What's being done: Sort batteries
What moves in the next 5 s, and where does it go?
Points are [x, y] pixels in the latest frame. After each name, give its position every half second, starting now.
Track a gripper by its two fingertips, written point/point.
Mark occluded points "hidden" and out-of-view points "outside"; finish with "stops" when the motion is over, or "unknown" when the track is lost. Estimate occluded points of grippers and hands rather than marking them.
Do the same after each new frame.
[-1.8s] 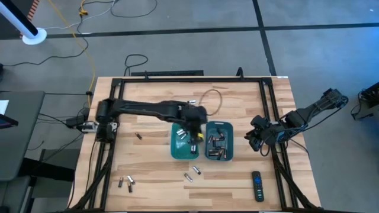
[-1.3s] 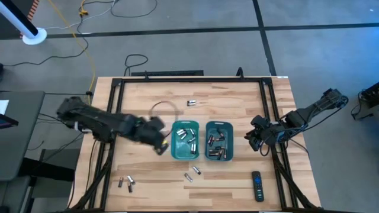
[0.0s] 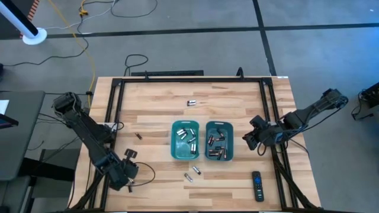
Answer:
robot's left gripper: [133, 171]/[131, 175] [130, 176]/[128, 179] [130, 176]/[128, 179] [131, 173]/[129, 176] [132, 173]/[132, 174] [140, 169]/[139, 170] [162, 150]/[162, 152] [181, 126]/[181, 127] [189, 139]/[190, 140] [187, 138]/[187, 140] [185, 138]/[187, 140]

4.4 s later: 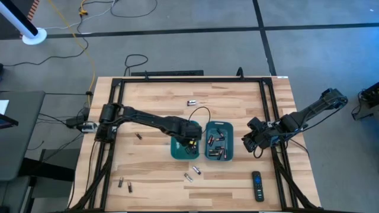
robot's left gripper: [186, 138]/[187, 139] [186, 138]/[187, 140] [185, 137]/[187, 140] [186, 135]/[188, 138] [187, 123]/[189, 126] [182, 99]/[183, 102] [186, 81]/[187, 83] [191, 86]/[191, 89] [194, 95]/[194, 99] [191, 99]/[191, 104] [192, 98]/[192, 103]

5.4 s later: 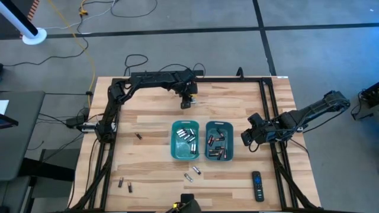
silver battery: [192, 102] [191, 103] [191, 102] [190, 102] [190, 104] [191, 108] [193, 112] [194, 115] hidden [194, 114] [194, 114]
robot's left gripper: [193, 97]/[193, 101] [191, 99]/[191, 104] [192, 97]/[192, 102] [193, 92]/[194, 96] [192, 92]/[193, 97] [184, 95]/[185, 99] [184, 99]/[184, 100] [183, 96]/[184, 97] [191, 120]/[191, 122] [188, 141]/[188, 142] [183, 140]/[186, 144]

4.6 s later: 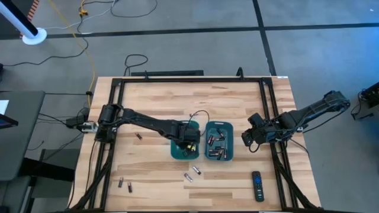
robot's left gripper: [186, 141]/[186, 143] [183, 140]/[186, 144] [190, 134]/[192, 139] [196, 107]/[198, 112] [196, 88]/[198, 92] [195, 84]/[197, 88] [199, 93]/[200, 97] [195, 100]/[196, 104] [198, 101]/[199, 105] [199, 100]/[200, 106] [202, 98]/[204, 105]

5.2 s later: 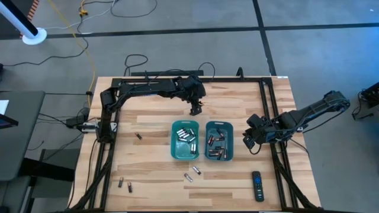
robot's left gripper: [202, 98]/[204, 105] [202, 98]/[204, 105] [202, 98]/[204, 105] [196, 97]/[198, 104] [161, 98]/[166, 102] [141, 121]/[139, 129] [139, 129]/[136, 136] [139, 132]/[136, 138] [139, 134]/[138, 135] stops

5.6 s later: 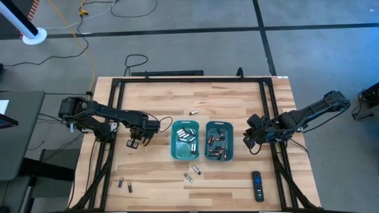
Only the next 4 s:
robot's left gripper: [139, 134]/[139, 135] [139, 134]/[139, 135] [140, 132]/[139, 133] [148, 126]/[148, 127] [170, 118]/[170, 119] [214, 135]/[214, 136] [218, 141]/[218, 143] [217, 139]/[217, 143] [210, 117]/[211, 121]

